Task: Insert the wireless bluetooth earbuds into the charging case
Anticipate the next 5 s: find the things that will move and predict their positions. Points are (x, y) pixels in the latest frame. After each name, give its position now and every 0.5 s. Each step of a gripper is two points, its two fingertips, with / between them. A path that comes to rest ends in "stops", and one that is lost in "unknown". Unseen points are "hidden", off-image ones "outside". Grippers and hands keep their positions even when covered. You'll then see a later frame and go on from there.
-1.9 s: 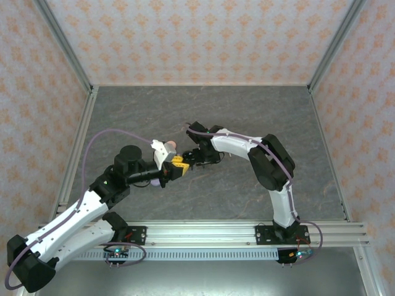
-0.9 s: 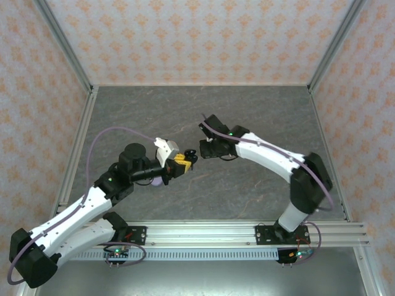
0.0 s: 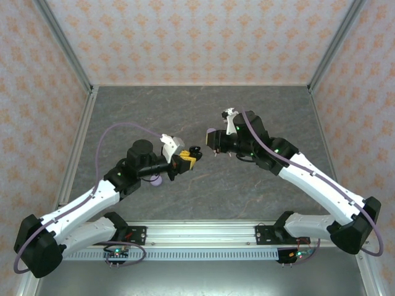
black charging case: (195, 153) (195, 151) (195, 150) (195, 149) (190, 149) (174, 154) (170, 156) (169, 156) (169, 156) (176, 155) (184, 152)
robot's left gripper: (193, 157)/(195, 159) (193, 155)/(195, 158) (194, 154)/(195, 156) (194, 153)/(195, 155) (190, 152)/(191, 154) (172, 160)/(174, 162) (168, 161)/(170, 163) (168, 161)/(170, 163) (168, 161)/(170, 163) (175, 160)/(177, 162) (183, 156)/(185, 158)
robot's right gripper: (208, 137)/(211, 137) (201, 142)/(204, 142) (198, 145)/(201, 144) (194, 147)/(202, 146) (204, 139)/(216, 138) (200, 153)/(211, 152) (188, 162)/(197, 160) (188, 166)/(193, 165) (190, 165)/(193, 164) (197, 140)/(201, 139) (190, 140)/(193, 139)

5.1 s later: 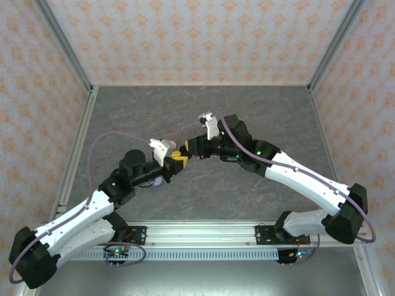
robot's right gripper: (187, 142)/(190, 141) (186, 145)/(189, 143) (186, 146)/(189, 144) (185, 148)/(189, 146) (187, 143)/(190, 141) (187, 142)/(190, 141) (185, 142)/(188, 141) (184, 143)/(188, 142) (184, 145)/(189, 142) (190, 141)/(200, 136) (195, 144)/(209, 137)

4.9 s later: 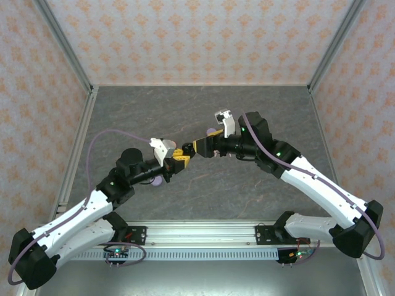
black charging case: (188, 150) (192, 148) (195, 150) stops
robot's left gripper: (187, 154)/(189, 157) (191, 153)/(192, 155) (194, 155)/(195, 158) stops
robot's right gripper: (195, 143)/(208, 137) (195, 148)/(208, 140) (191, 147)/(201, 141) (192, 147)/(202, 142) (196, 149)/(206, 144) (197, 150)/(207, 145) (199, 149)/(209, 142) (201, 148)/(210, 143) (201, 147)/(211, 143) (200, 147)/(210, 142) (197, 146)/(206, 141)

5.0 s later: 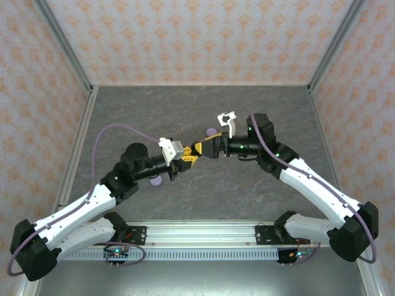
black charging case: (196, 149) (197, 150) (198, 150) (197, 144) (196, 138) stops
purple charging case: (156, 180) (156, 180) (156, 180) (156, 180) (156, 180) (156, 180) (156, 180) (156, 180) (156, 180) (156, 180) (166, 171)
robot's left gripper: (195, 153)/(197, 156) (197, 154)/(198, 157) (196, 153)/(197, 155) (195, 137)/(197, 138) (198, 139)/(200, 140) (189, 138)/(197, 138) (159, 125)/(173, 124) (122, 139)/(136, 130) (115, 145)/(130, 135) (115, 146)/(130, 136) (121, 146)/(134, 137)
robot's right gripper: (197, 146)/(206, 141) (198, 146)/(201, 142) (209, 143)/(220, 138) (224, 139)/(245, 139) (226, 144)/(248, 144) (223, 149)/(244, 149) (196, 162)/(217, 157) (166, 189)/(175, 169) (161, 189)/(158, 168) (158, 189)/(155, 174) (167, 181)/(167, 171)

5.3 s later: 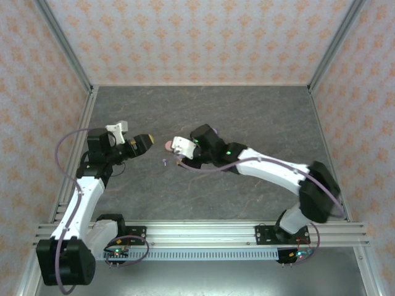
purple charging case: (180, 157) (188, 144) (188, 143) (189, 144) (190, 145) (193, 145) (196, 145) (195, 145) (184, 150) (166, 160) (164, 161)
robot's left gripper: (140, 143)/(152, 139) (168, 144)/(176, 145) (183, 147)/(188, 148) (187, 147)/(189, 148) (185, 146)/(187, 147) (193, 148)/(194, 150) (193, 146)/(195, 149) (195, 149)/(197, 151) (183, 154)/(185, 156) (166, 164)/(168, 166) (164, 165)/(166, 167)
robot's right gripper: (179, 160)/(182, 149) (187, 148)/(192, 136) (186, 150)/(191, 138) (185, 151)/(190, 138) (190, 156)/(201, 135) (203, 146)/(214, 134) (200, 145)/(210, 135) (200, 139)/(211, 130) (206, 134)/(217, 130) (183, 151)/(193, 149) (175, 156)/(183, 154)

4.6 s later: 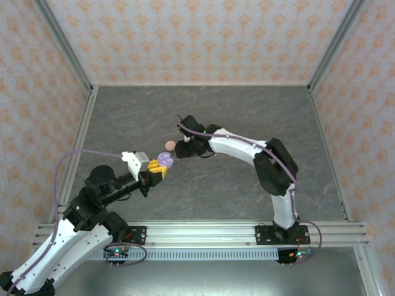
purple charging case: (165, 161) (164, 161) (164, 161) (166, 161) (176, 156) (189, 149) (193, 146) (193, 146) (193, 145) stops
robot's left gripper: (165, 164)/(166, 167) (164, 165)/(166, 167) (164, 165)/(166, 167) (164, 164)/(166, 167) (176, 161)/(178, 163) (189, 153)/(190, 155) (192, 149)/(194, 151) stops
robot's right gripper: (180, 153)/(189, 151) (176, 156)/(184, 154) (176, 156)/(182, 154) (179, 157)/(183, 156) (204, 137)/(209, 137) (207, 138)/(211, 137) (199, 139)/(203, 138) (196, 140)/(200, 139) (196, 136)/(200, 135) stops

